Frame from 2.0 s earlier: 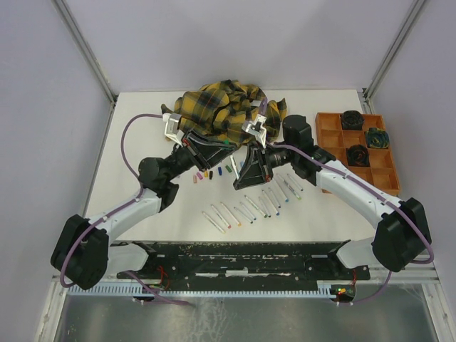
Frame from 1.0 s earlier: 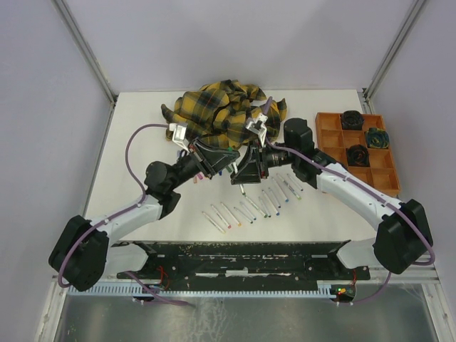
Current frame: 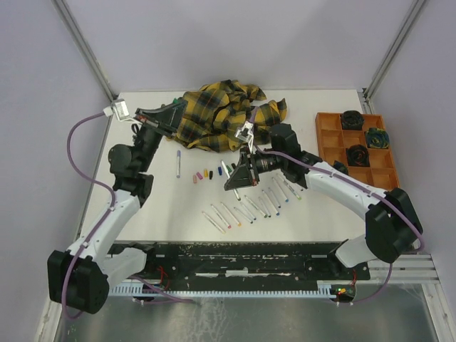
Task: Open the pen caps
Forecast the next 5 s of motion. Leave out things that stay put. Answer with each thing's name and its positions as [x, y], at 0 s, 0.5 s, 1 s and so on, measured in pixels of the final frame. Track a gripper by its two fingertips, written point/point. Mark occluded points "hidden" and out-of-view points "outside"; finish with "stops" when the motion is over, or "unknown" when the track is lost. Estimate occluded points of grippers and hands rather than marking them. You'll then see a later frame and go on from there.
white pen with green tip: [231, 180] [232, 181] [232, 181] [232, 181] [232, 181] [232, 181] [225, 191] [209, 210] [200, 218] stops
green pen cap: [175, 101] hidden hidden hidden hidden [191, 181] [191, 181] hidden hidden hidden hidden
robot's left gripper: [184, 99]/[185, 100] [185, 169]/[186, 168] [182, 182]/[183, 182] [189, 181]/[191, 180] [188, 181]/[190, 181] [187, 182]/[190, 181] [177, 172]/[183, 169] [153, 170]/[165, 165] [142, 177]/[153, 171] [141, 179]/[152, 173] [139, 180]/[150, 174]
robot's right gripper: [225, 186]/[225, 186] [229, 188]/[229, 188] [229, 189]/[229, 189] [229, 188]/[229, 188] [229, 188]/[229, 188] [229, 188]/[229, 188] [223, 196]/[223, 196] [203, 211]/[203, 211] [201, 219]/[201, 219] stops

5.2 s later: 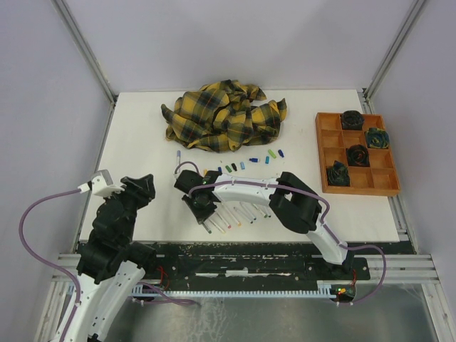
white pen with lavender tip: [178, 165] [178, 165] [178, 165] [178, 165] [178, 165] [178, 165] [178, 165] [178, 165] [199, 159] [224, 161] [233, 160]
lavender pen cap: [179, 154] [179, 154] [179, 154] hidden hidden hidden hidden hidden [202, 140] [220, 144] [228, 144]
robot's left gripper: [139, 180]/[150, 174] [141, 181]/[152, 175] [154, 179]/[169, 172] [170, 175]/[186, 170] [173, 163]/[182, 162] [175, 164]/[180, 163] [177, 165]/[180, 165] [177, 166]/[177, 166] [193, 155]/[194, 154] [224, 158]/[224, 158] [235, 161]/[235, 161]
robot's right gripper: [200, 221]/[203, 219] [199, 219]/[202, 216] [209, 182]/[211, 180] [234, 174]/[242, 155] [242, 185]/[247, 168] [242, 184]/[246, 167] [243, 182]/[247, 166] [243, 182]/[247, 167] [240, 184]/[243, 171] [235, 176]/[237, 165] [235, 175]/[236, 165]

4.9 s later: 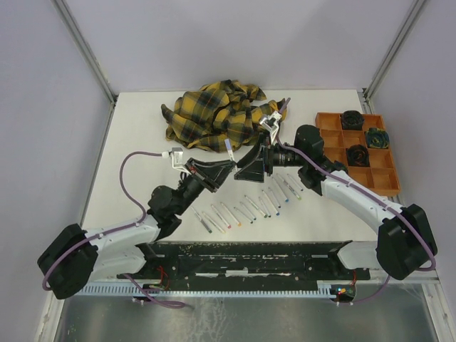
white pen with lavender tip: [232, 160] [236, 161] [235, 164] [235, 167] [226, 163] [216, 179] [201, 205] [191, 219] stops
lavender pen cap: [228, 144] [231, 145] hidden hidden [214, 139] hidden hidden hidden [168, 192] [173, 188] [173, 188]
robot's left gripper: [234, 160]/[234, 161] [237, 161]/[237, 162] [226, 149]/[233, 153] [233, 147]/[236, 148] [231, 144]/[231, 144] [167, 98]/[167, 98] [163, 172]/[163, 172] [164, 192]/[164, 192] [163, 193]/[166, 190] [161, 191]/[165, 187] [159, 179]/[162, 174]
robot's right gripper: [235, 175]/[236, 165] [234, 174]/[234, 171] [233, 175]/[233, 175] [233, 178]/[233, 178] [230, 177]/[230, 177] [214, 202]/[214, 202] [204, 221]/[204, 221] [197, 227]/[197, 227] [194, 225]/[196, 223] [193, 224]/[198, 222] [191, 222]/[197, 218]

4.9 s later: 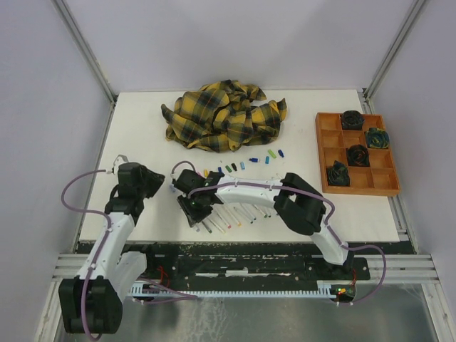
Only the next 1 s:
robot's left gripper: [159, 181]/[162, 176] [157, 156]/[169, 148] [159, 140]/[173, 137]
robot's right gripper: [191, 224]/[197, 220] [216, 178]/[221, 172] [260, 132]/[278, 115]

